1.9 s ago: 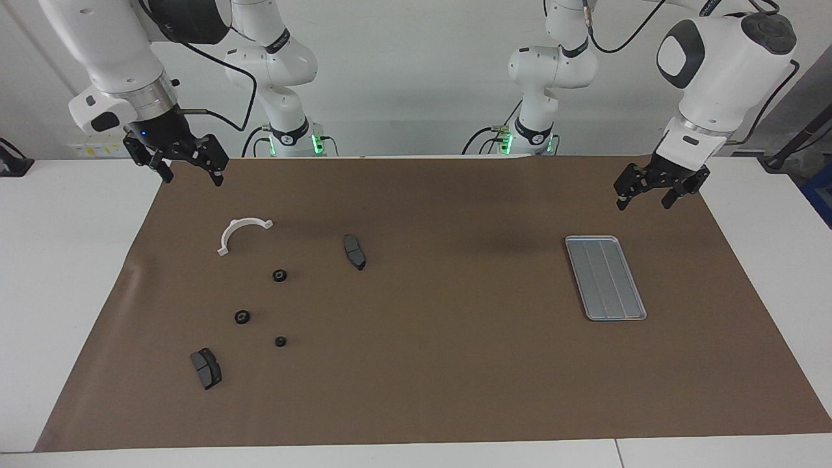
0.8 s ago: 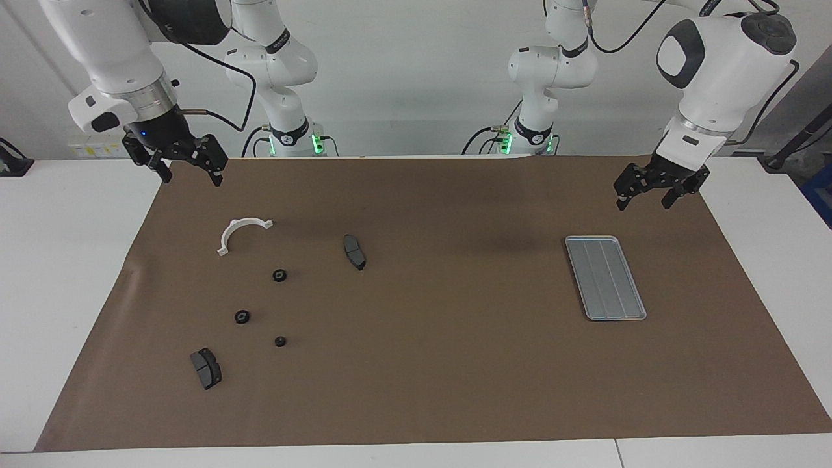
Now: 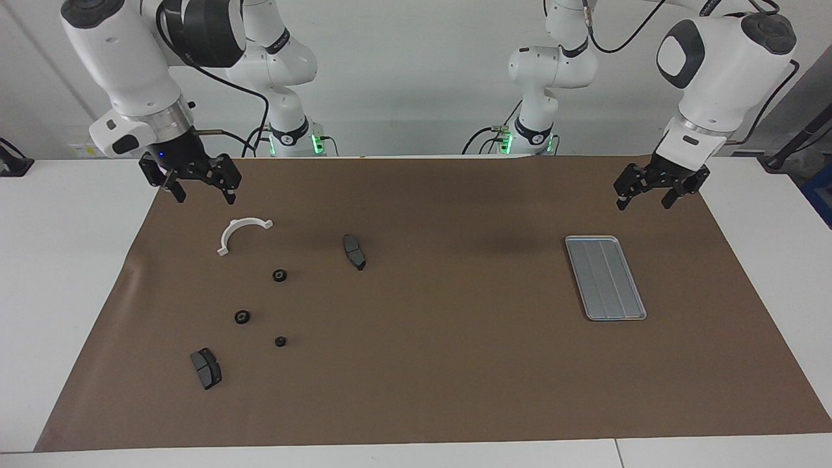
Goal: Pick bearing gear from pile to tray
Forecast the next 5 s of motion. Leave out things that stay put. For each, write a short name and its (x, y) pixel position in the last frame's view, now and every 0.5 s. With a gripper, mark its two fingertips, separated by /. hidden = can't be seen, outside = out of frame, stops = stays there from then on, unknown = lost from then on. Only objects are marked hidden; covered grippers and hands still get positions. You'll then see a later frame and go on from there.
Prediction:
robot's right gripper: (190, 226)/(235, 227) (220, 288)/(264, 288) (252, 325)/(292, 324) (270, 334)/(306, 331) (264, 337)/(294, 336) (265, 342)/(290, 341) (263, 344)/(287, 343) (264, 344)/(287, 343) (267, 343)/(289, 342) (271, 344)/(281, 343) (278, 332)/(288, 333)

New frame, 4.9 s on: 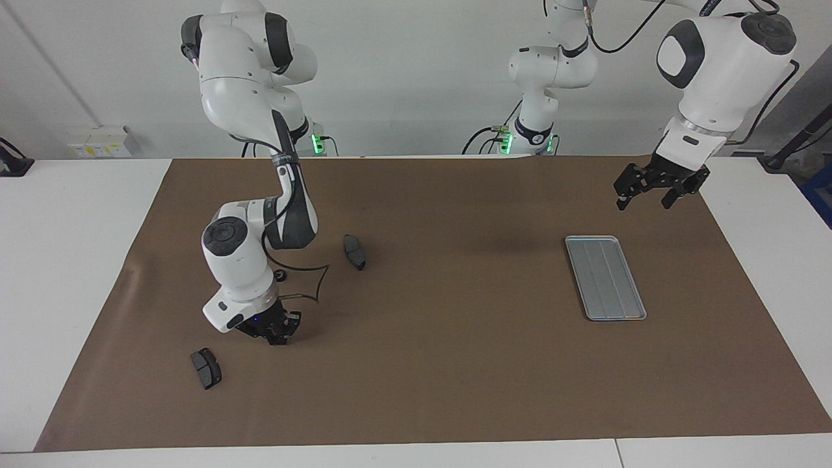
small black bearing gear: (279, 339) (356, 314) (411, 299) (432, 294) stops
robot's left gripper: (623, 206)/(665, 204) (623, 206)/(665, 204) (623, 206)/(665, 204) (623, 206)/(665, 204) (623, 206)/(665, 204) (623, 206)/(665, 204) (622, 206)/(664, 204) (583, 205)/(626, 206) (546, 206)/(586, 203) (465, 226)/(502, 221) (420, 265)/(457, 261)
robot's right gripper: (273, 337)/(283, 337) (347, 308)/(356, 310) (420, 298)/(429, 300) (431, 294)/(440, 296) (419, 294)/(438, 298) (346, 297)/(384, 306) (246, 311)/(287, 315) (223, 311)/(261, 311) stops

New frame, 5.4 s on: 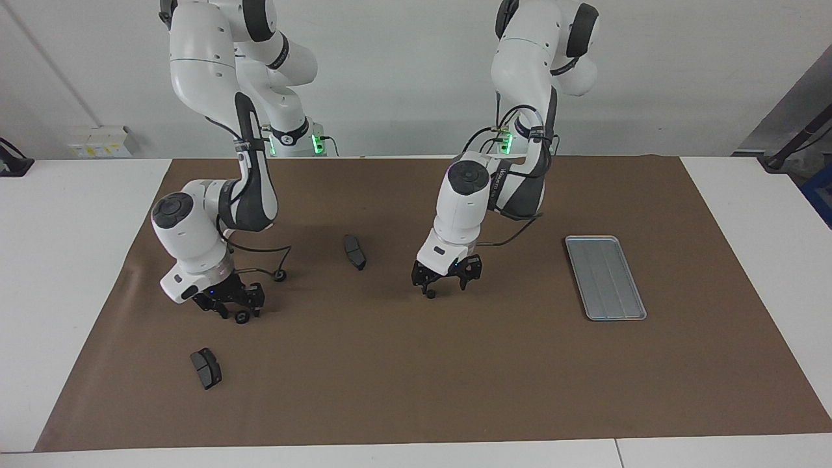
small black bearing gear: (430, 294) (430, 294) (430, 294) (430, 294) (430, 294) (430, 294) (432, 295) (458, 304) (525, 316) (586, 307) (599, 300)
black bearing gear: (242, 317) (242, 317) (242, 317) (243, 314) (247, 308) (257, 306) (289, 300) (335, 291) (365, 287) (413, 280) (425, 279)
robot's left gripper: (425, 291)/(460, 287) (416, 295)/(449, 294) (413, 293)/(440, 293) (413, 291)/(435, 292) (417, 291)/(433, 292) (421, 292)/(432, 293) (422, 292)/(431, 293) (472, 309)/(481, 308) (574, 321)/(584, 321) (600, 302)/(609, 303) (589, 289)/(603, 291)
robot's right gripper: (225, 315)/(255, 314) (227, 316)/(252, 315) (232, 317)/(246, 316) (232, 313)/(246, 313) (243, 304)/(258, 304) (248, 303)/(263, 304) (297, 294)/(311, 295) (334, 288)/(347, 289) (386, 281)/(399, 283) (418, 278)/(431, 280) (418, 280)/(431, 283)

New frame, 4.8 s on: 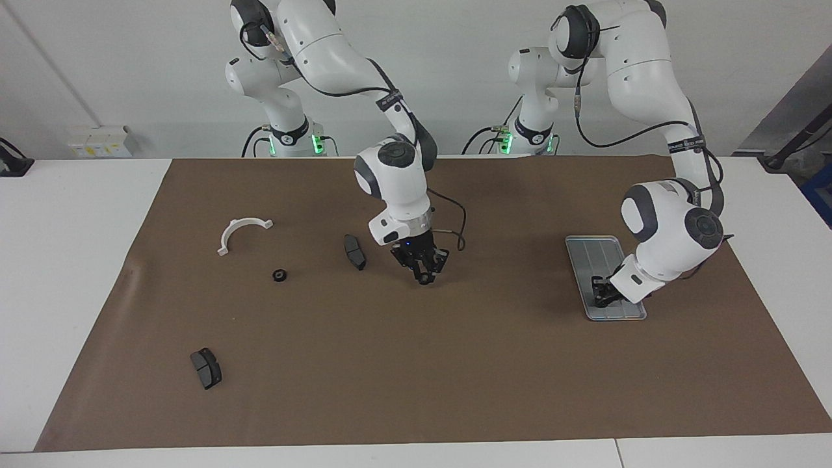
black bearing gear: (425, 278) (426, 282) (425, 283) (425, 283) (425, 283) (425, 283) (425, 283) (425, 283) (426, 284) (450, 295) (534, 307)
robot's left gripper: (593, 291)/(602, 293) (587, 288)/(616, 293) (533, 294)/(561, 293) (455, 277)/(481, 275) (423, 285)/(448, 282) (409, 286)/(433, 285) (413, 287)/(435, 286) (413, 285)/(433, 284) (416, 285)/(429, 285) (452, 301)/(466, 300) (557, 301)/(571, 301)
robot's right gripper: (417, 279)/(430, 282) (411, 278)/(439, 284) (360, 280)/(395, 289) (282, 282)/(321, 287) (253, 283)/(291, 278) (262, 276)/(297, 269) (266, 277)/(293, 271) (266, 278)/(292, 272) stops

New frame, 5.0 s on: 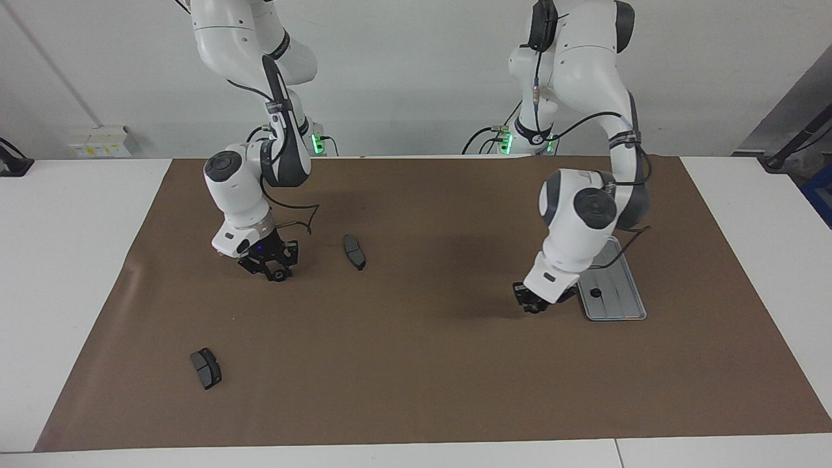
black bearing gear: (533, 307) (570, 292) (595, 270) stops
black bearing gear: (279, 276) (283, 275) (289, 274) (319, 272) (377, 271) (410, 276) (426, 278) stops
robot's left gripper: (556, 302)/(570, 302) (592, 269)/(605, 271) (592, 263)/(610, 266) (580, 267)/(607, 271) (543, 269)/(572, 270) (538, 270)/(566, 270) (529, 271)/(557, 270) (510, 276)/(537, 274) (446, 286)/(471, 284) (421, 280)/(445, 279) (417, 280)/(441, 279)
robot's right gripper: (270, 278)/(288, 274) (272, 278)/(285, 275) (282, 276)/(296, 275) (314, 270)/(328, 271) (379, 272)/(392, 274) (424, 278)/(437, 280) (424, 279)/(439, 283) (400, 279)/(433, 287) (308, 283)/(345, 291) (238, 262)/(278, 270) (197, 220)/(240, 225)

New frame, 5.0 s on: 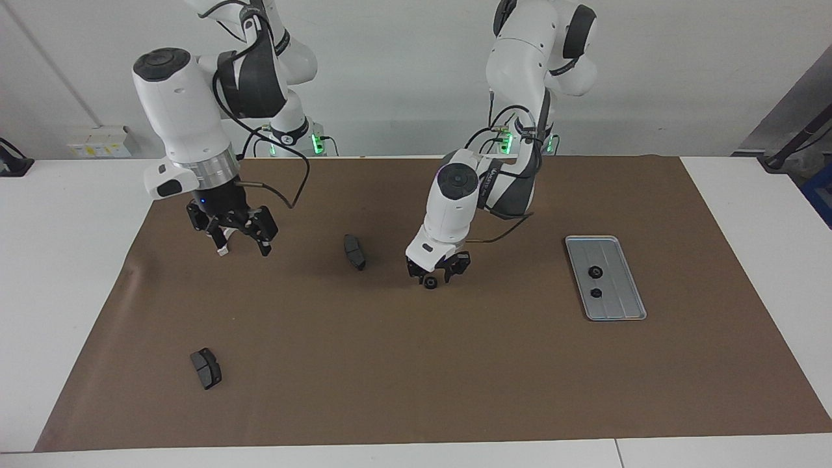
black bearing gear: (430, 282) (430, 282) (430, 282) (430, 282) (461, 286) (551, 284) (597, 272) (606, 270) stops
robot's left gripper: (417, 281)/(441, 279) (418, 281)/(441, 280) (416, 281)/(438, 279) (422, 281)/(434, 281) (443, 292)/(456, 290) (550, 288)/(564, 288) (598, 267)/(611, 269) (603, 263)/(616, 266) (602, 258)/(633, 265) (627, 234)/(662, 241) (630, 195)/(675, 203)
robot's right gripper: (198, 221)/(241, 226) (159, 178)/(204, 182) (166, 169)/(213, 173) stops

